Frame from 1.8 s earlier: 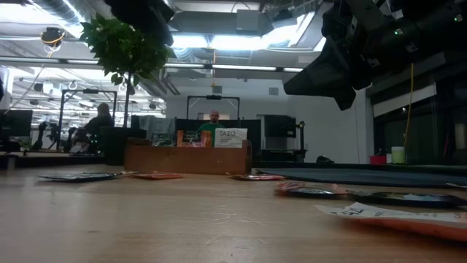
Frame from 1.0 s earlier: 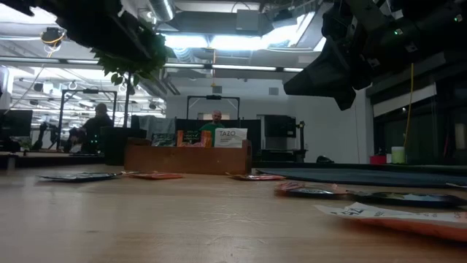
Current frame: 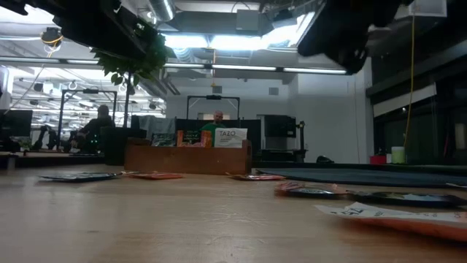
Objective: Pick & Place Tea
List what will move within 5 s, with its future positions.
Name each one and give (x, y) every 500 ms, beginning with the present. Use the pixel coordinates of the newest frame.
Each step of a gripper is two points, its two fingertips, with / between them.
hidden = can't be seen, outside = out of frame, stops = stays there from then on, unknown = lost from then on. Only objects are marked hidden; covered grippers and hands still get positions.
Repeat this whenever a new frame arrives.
white and orange Tazo tea packet: (412, 221) (412, 221) (411, 220) (410, 219) (410, 218) (410, 217) (410, 210) (396, 207) (356, 202) (316, 196) (282, 192)
robot's left gripper: (143, 58)/(143, 58) (147, 58)/(146, 57) (159, 64)/(159, 63) (169, 86)/(169, 86) (171, 85)/(171, 85) (172, 84)/(171, 84) (173, 82)/(172, 82) (194, 76)/(192, 74) (205, 103)/(203, 80) (224, 135)/(226, 106) (232, 160)/(238, 137)
robot's right gripper: (298, 49)/(298, 49) (370, 34)/(370, 35) outside outside outside outside outside outside (370, 217)/(370, 217) (323, 204)/(323, 204) (313, 200)/(313, 200)

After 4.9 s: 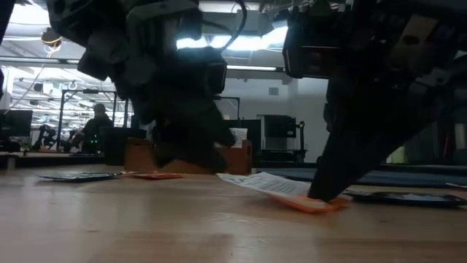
white and orange Tazo tea packet: (284, 192) (275, 190) (266, 189) (261, 186) (257, 183) (253, 180) (235, 139) (201, 115) (193, 98) (202, 90) (217, 103)
robot's left gripper: (225, 166)/(230, 142) (226, 169)/(234, 149) (216, 179)/(225, 161) (216, 177)/(225, 157) (219, 173)/(225, 162) (224, 167)/(224, 166) (216, 124)/(216, 123) (178, 101)/(178, 101) (180, 85)/(180, 85) (191, 78)/(191, 78) (205, 93)/(205, 93)
robot's right gripper: (314, 201)/(314, 201) (304, 197)/(304, 197) (289, 192)/(289, 192) (276, 187)/(276, 187) (270, 185)/(270, 185) (276, 174)/(276, 174) (291, 84)/(291, 86) (300, 80)/(300, 81) (299, 77)/(299, 78) (297, 87)/(296, 89) (289, 83)/(289, 85)

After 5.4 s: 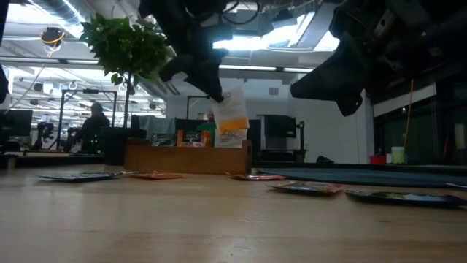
white and orange Tazo tea packet: (230, 110) (227, 121) (226, 132) (226, 139) (227, 144) (227, 147) stops
robot's left gripper: (220, 100)/(220, 100) (217, 118)/(217, 118) (218, 123)/(218, 123) (219, 129)/(219, 129) (221, 128)/(218, 130) (222, 120)/(217, 125) (228, 89)/(224, 94) (197, 46)/(197, 46) (160, 45)/(160, 45) (149, 59)/(149, 59) (152, 55)/(152, 55)
robot's right gripper: (290, 85)/(290, 87) (293, 95)/(293, 96) (293, 95)/(293, 97) (294, 101)/(294, 103) (294, 114)/(294, 115) (294, 113)/(294, 115) (294, 112)/(293, 114) (293, 112)/(293, 114) (294, 113)/(293, 114) (293, 110)/(293, 112) (328, 90)/(328, 91)

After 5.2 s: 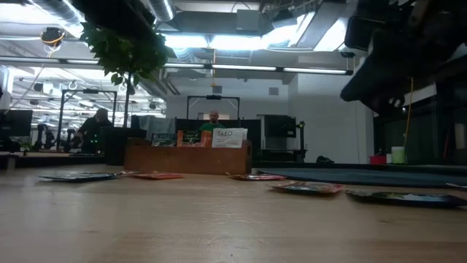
dark green tea packet: (406, 199) (406, 199) (406, 199) (404, 196) (386, 195) (338, 192) (323, 190) (309, 188) (297, 185) (302, 177) (294, 155)
red-orange tea packet: (306, 188) (306, 188) (306, 188) (306, 188) (306, 188) (308, 188) (318, 186) stops
robot's left gripper: (158, 43)/(158, 43) (184, 58)/(184, 58) (231, 86)/(231, 85) (233, 103)/(233, 101) (242, 99)/(245, 88) (251, 133)/(260, 107) (267, 175)/(281, 149) (262, 182)/(277, 158) (266, 183)/(283, 161) (275, 171)/(280, 164) (276, 156)/(276, 156)
robot's right gripper: (341, 90)/(341, 91) (428, 112)/(428, 112) (439, 159)/(438, 160) (445, 203)/(445, 203) (430, 196)/(429, 196) (377, 200)/(377, 200) (358, 193)/(358, 193) (344, 188)/(344, 189) (332, 183)/(332, 183) (332, 183)/(331, 183) (339, 117)/(339, 117)

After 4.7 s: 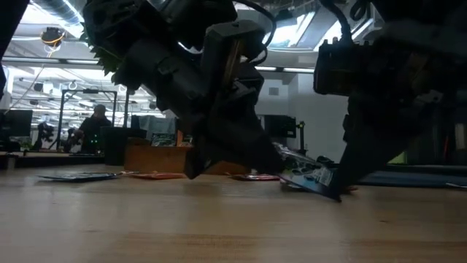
dark green tea packet: (305, 173) (280, 137) (199, 94) (174, 96) (159, 104) (154, 113) (160, 121) (157, 124) (154, 134) (152, 143) (156, 148)
robot's left gripper: (277, 167)/(278, 167) (256, 136)/(257, 136) (178, 87)/(178, 87) (141, 94)/(141, 94) (140, 103)/(140, 103) (137, 114)/(137, 114) (150, 114)/(150, 114) (147, 116)/(147, 116) (145, 124)/(145, 124) (144, 135)/(144, 135) (152, 135)/(149, 135)
robot's right gripper: (332, 180)/(332, 180) (336, 57)/(336, 58) (327, 62)/(327, 63) (319, 72)/(319, 73) (312, 77)/(312, 77) (301, 85)/(301, 86) (301, 86)/(301, 87) stops

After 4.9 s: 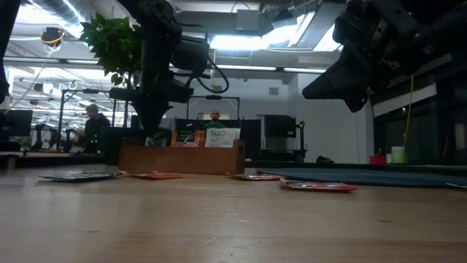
red-orange tea packet: (318, 186) (318, 186) (318, 186) (318, 186) (318, 186) (318, 186) (317, 186) (310, 183) (303, 180) stops
robot's left gripper: (150, 135)/(149, 135) (152, 132)/(146, 133) (159, 98)/(155, 100) (176, 57)/(176, 57) (213, 48)/(213, 47) (223, 91)/(223, 90) (235, 122)/(235, 120) (239, 128)/(242, 120) (240, 136)/(250, 118) (250, 167)/(263, 150) (261, 179)/(275, 161)
robot's right gripper: (302, 90)/(302, 90) (302, 89)/(302, 90) (303, 90)/(303, 90) (303, 90)/(303, 90) (323, 111)/(323, 111) (332, 161)/(332, 161) (341, 173)/(341, 173) (331, 185)/(331, 185) (326, 182)/(326, 182) (324, 181)/(324, 181) (321, 179)/(321, 179)

